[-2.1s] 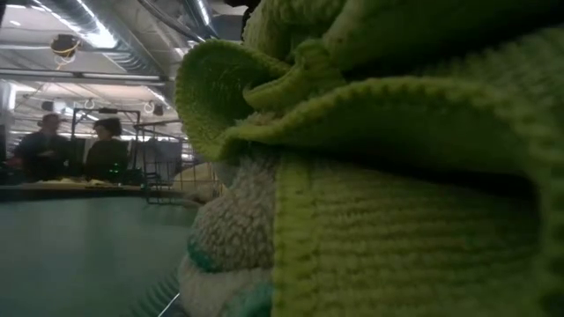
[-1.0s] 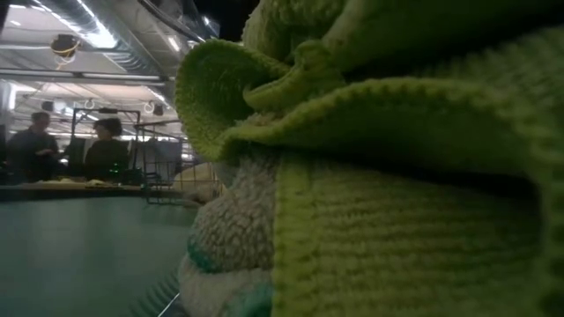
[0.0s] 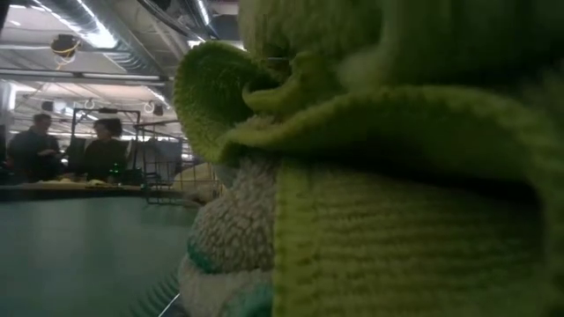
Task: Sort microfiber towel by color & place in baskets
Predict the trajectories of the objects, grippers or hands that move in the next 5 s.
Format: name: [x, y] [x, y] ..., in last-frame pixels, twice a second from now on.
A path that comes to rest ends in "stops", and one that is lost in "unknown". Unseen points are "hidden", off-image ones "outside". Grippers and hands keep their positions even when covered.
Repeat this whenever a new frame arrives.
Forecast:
green microfiber towel: [390, 152] [375, 154] [362, 152] [363, 150] [361, 150] [352, 151] stops
white and teal towel: [247, 247] [220, 250] [189, 250] [196, 245] [192, 247] [167, 254] stops

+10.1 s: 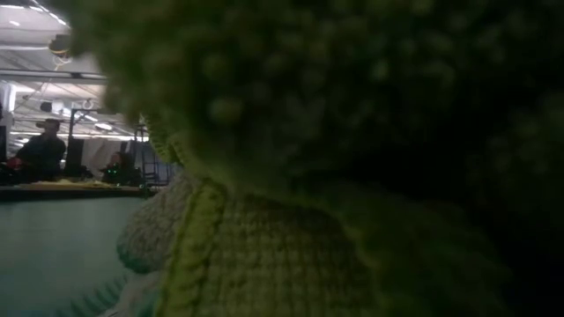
green microfiber towel: [344, 150] [344, 150] [344, 150] [344, 150] [344, 150] [344, 150] [344, 150] [344, 150] [344, 150] [336, 150] [331, 151]

